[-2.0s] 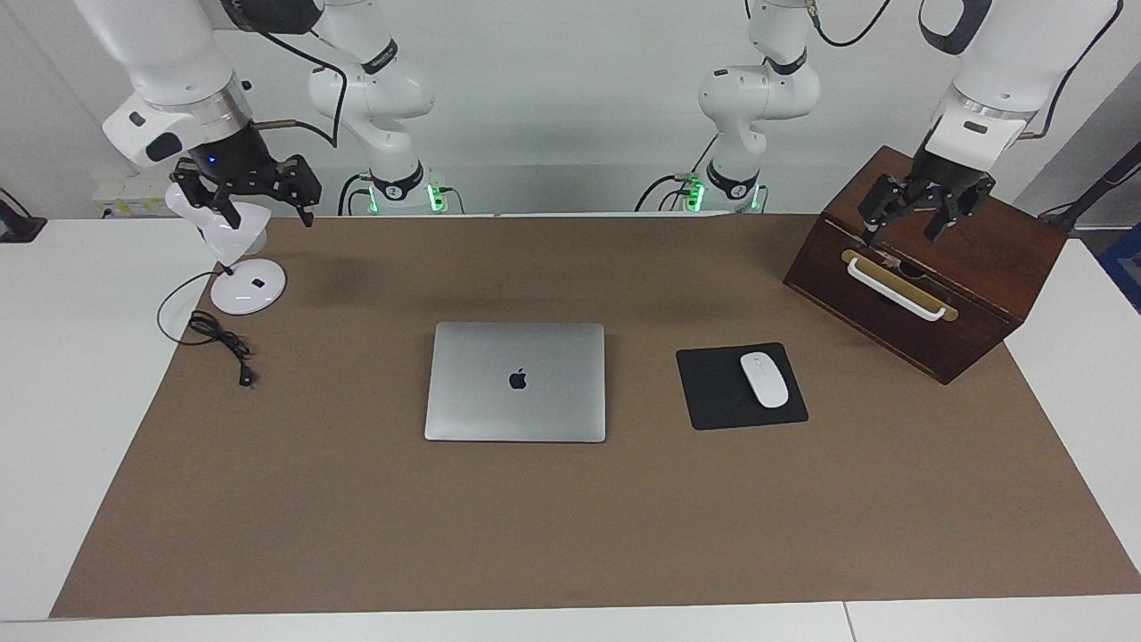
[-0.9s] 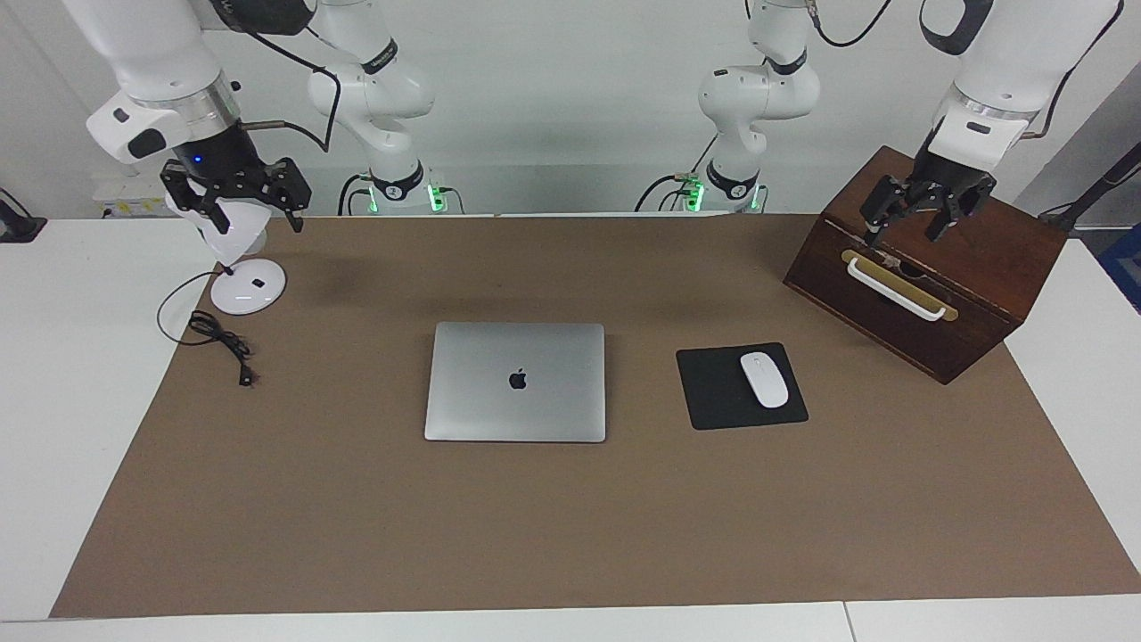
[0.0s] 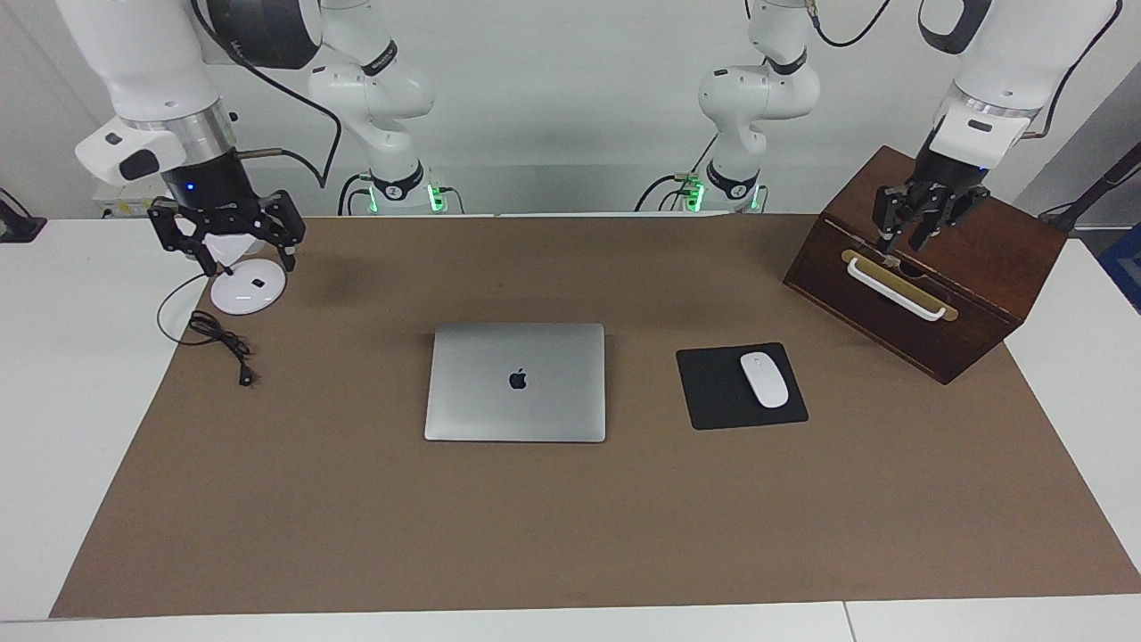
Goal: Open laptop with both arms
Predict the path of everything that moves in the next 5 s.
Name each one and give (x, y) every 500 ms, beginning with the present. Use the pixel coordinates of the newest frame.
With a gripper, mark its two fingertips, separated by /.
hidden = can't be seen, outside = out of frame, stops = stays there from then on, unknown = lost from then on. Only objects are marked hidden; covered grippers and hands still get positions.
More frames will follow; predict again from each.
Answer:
robot's left gripper: (885, 249)/(915, 246) (906, 255)/(906, 255) (911, 274)/(912, 274) (855, 313)/(856, 313) (777, 330)/(777, 330) (703, 332)/(704, 332) (642, 320)/(643, 320) (624, 319)/(625, 319) (615, 334)/(616, 334) (605, 342)/(606, 342) (603, 348)/(603, 349)
robot's right gripper: (213, 276)/(286, 272) (203, 311)/(276, 307) (245, 323)/(313, 314) (321, 373)/(377, 363) (433, 375)/(474, 374) (472, 327)/(504, 326) (490, 297)/(516, 298) (491, 282)/(517, 285) (488, 282)/(513, 285) (468, 297)/(499, 295) (462, 301)/(490, 301)

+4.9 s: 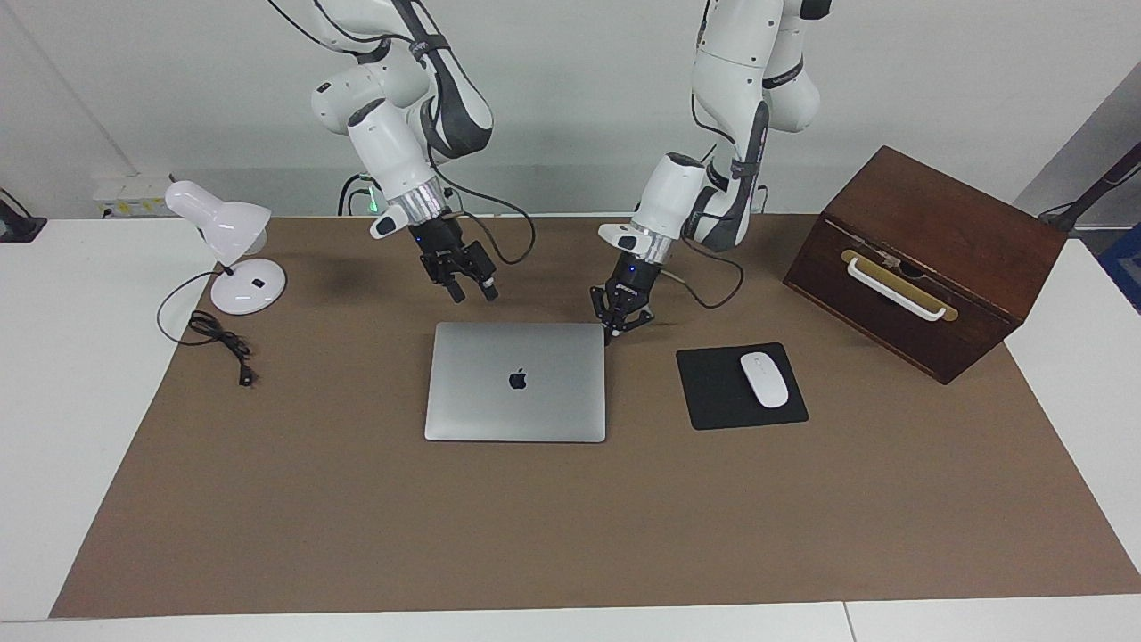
robot's right gripper: (462, 300)/(493, 298) (471, 299)/(490, 305) (479, 302)/(494, 310) (482, 310)/(497, 320) (483, 318)/(497, 329) (483, 321)/(497, 332) (483, 321)/(496, 333) (493, 317)/(507, 328) (484, 324)/(499, 335) (486, 331)/(501, 342) (495, 337)/(510, 346)

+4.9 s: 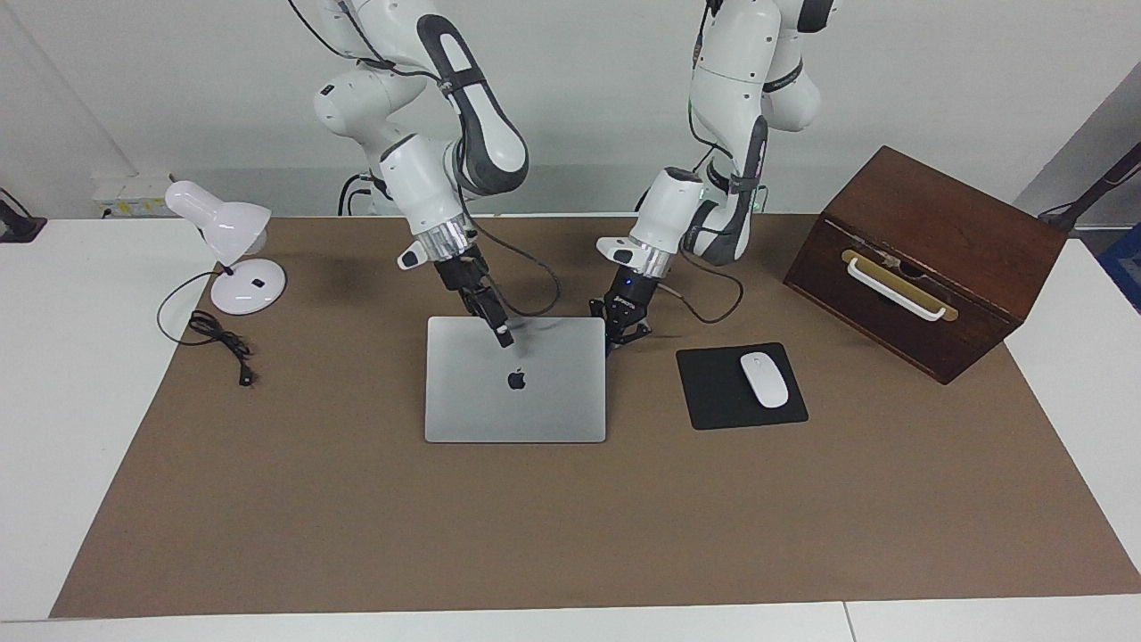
robot's right gripper: (492, 334)/(507, 344) (494, 343)/(509, 351) (474, 358)/(494, 363) (467, 367)/(496, 369) (462, 371)/(493, 372) (453, 377)/(485, 377) (452, 391)/(487, 392) (449, 407)/(485, 409) (445, 419)/(481, 423) (462, 401)/(496, 409) (447, 350)/(479, 362)

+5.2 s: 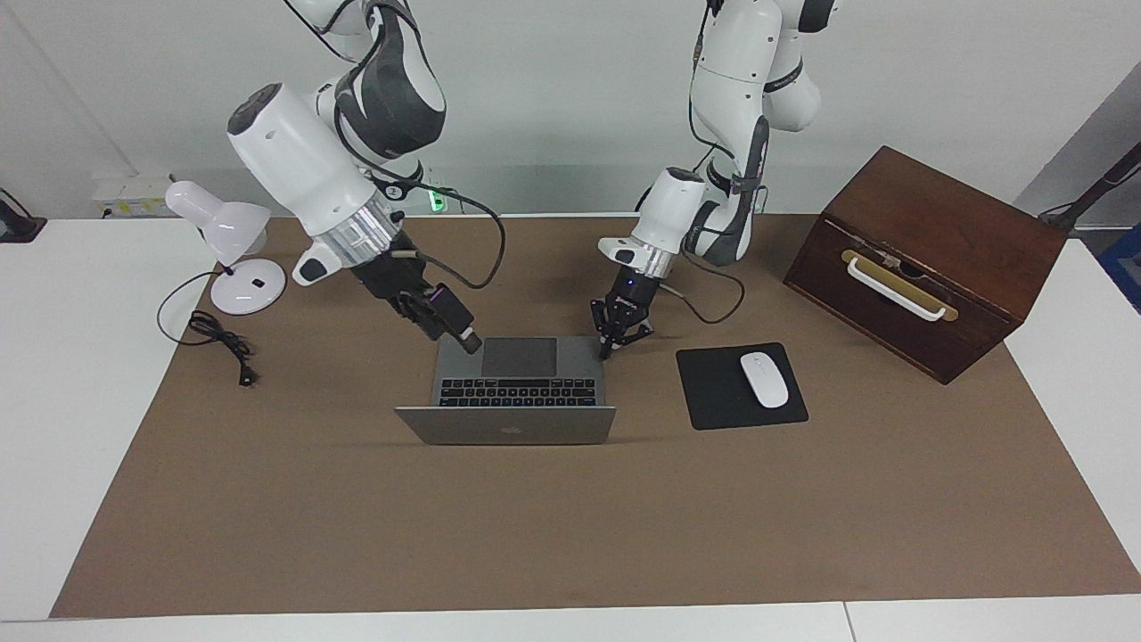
robot's left gripper: (604, 360)/(605, 360) (618, 362)/(618, 362) (653, 375)/(653, 375) (665, 386)/(665, 386) (677, 371)/(677, 371) (720, 330)/(721, 330) (770, 293)/(799, 296) (804, 265)/(864, 264) (875, 255)/(931, 246) (883, 243)/(941, 234) (892, 245)/(950, 237)
robot's right gripper: (437, 334)/(471, 345) (386, 287)/(428, 294) (309, 280)/(367, 280) (260, 249)/(327, 248) (239, 242)/(307, 241) (233, 246)/(300, 246) (232, 230)/(298, 231) (239, 226)/(304, 227) (232, 226)/(298, 228) stops

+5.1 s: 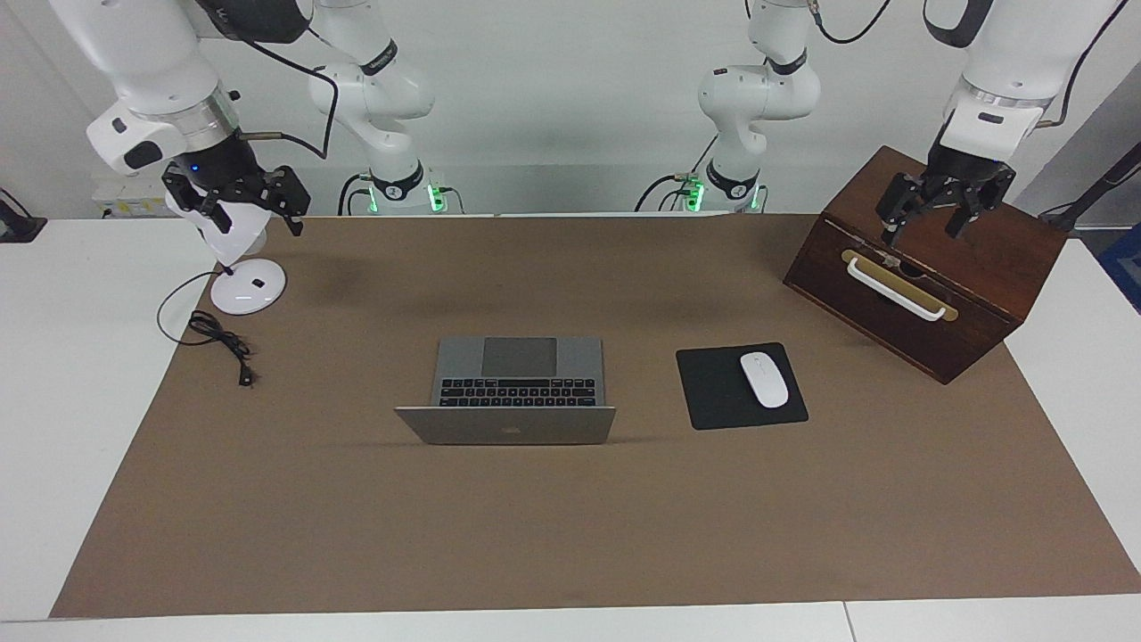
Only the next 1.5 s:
robot's left gripper: (889, 256)/(946, 247) (868, 257)/(923, 249) (875, 258)/(933, 252) (878, 257)/(936, 251)

